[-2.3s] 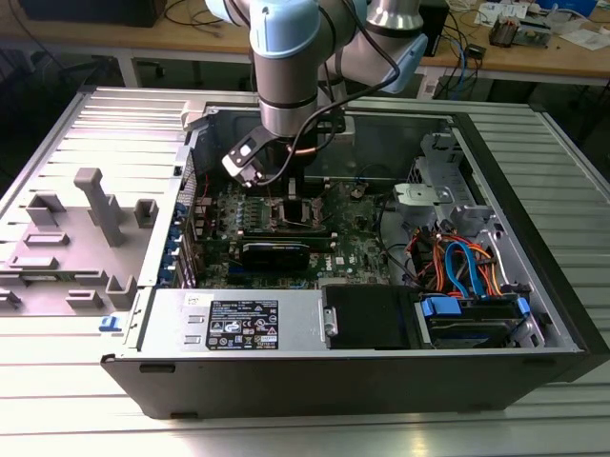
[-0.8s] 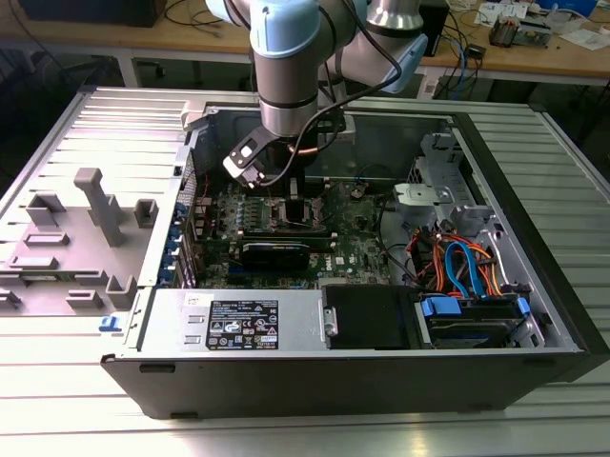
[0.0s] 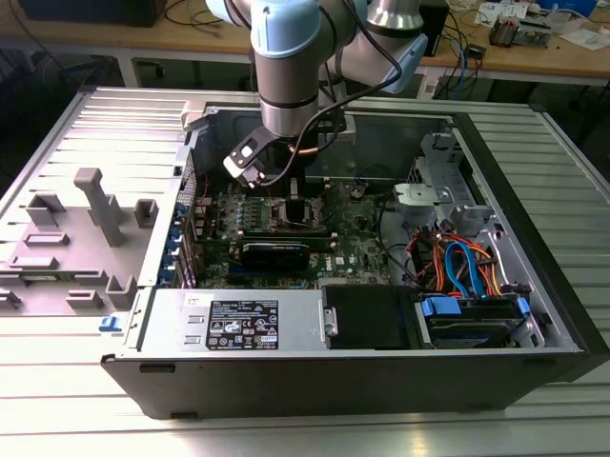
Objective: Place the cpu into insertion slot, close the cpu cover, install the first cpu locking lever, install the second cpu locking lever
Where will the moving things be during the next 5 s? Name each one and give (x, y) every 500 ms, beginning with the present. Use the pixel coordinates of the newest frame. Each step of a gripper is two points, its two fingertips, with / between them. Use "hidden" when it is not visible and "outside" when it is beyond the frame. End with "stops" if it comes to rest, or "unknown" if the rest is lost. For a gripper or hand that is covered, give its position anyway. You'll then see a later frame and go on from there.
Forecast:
gripper: (296, 224)/(295, 205) (296, 224)/(295, 205) (296, 225)/(295, 203) (296, 226)/(295, 201) (296, 225)/(295, 201) (297, 222)/(295, 198) (297, 219)/(296, 194) (297, 217)/(296, 196) (297, 213)/(296, 202) (296, 208)/(296, 207) (296, 208)/(296, 208)

